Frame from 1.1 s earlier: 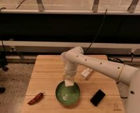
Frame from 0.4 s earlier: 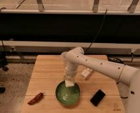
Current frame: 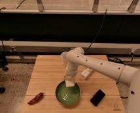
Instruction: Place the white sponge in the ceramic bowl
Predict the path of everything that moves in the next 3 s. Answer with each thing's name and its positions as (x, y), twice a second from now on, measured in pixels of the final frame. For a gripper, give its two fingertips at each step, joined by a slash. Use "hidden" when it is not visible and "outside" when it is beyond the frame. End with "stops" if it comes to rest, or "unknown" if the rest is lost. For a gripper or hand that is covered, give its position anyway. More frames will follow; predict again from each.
robot's right gripper: (71, 83)/(66, 82) (71, 83)/(66, 82) (73, 84)/(64, 81) (73, 84)/(64, 82) (73, 85)/(65, 82) (74, 85)/(65, 82) (74, 85)/(65, 82)

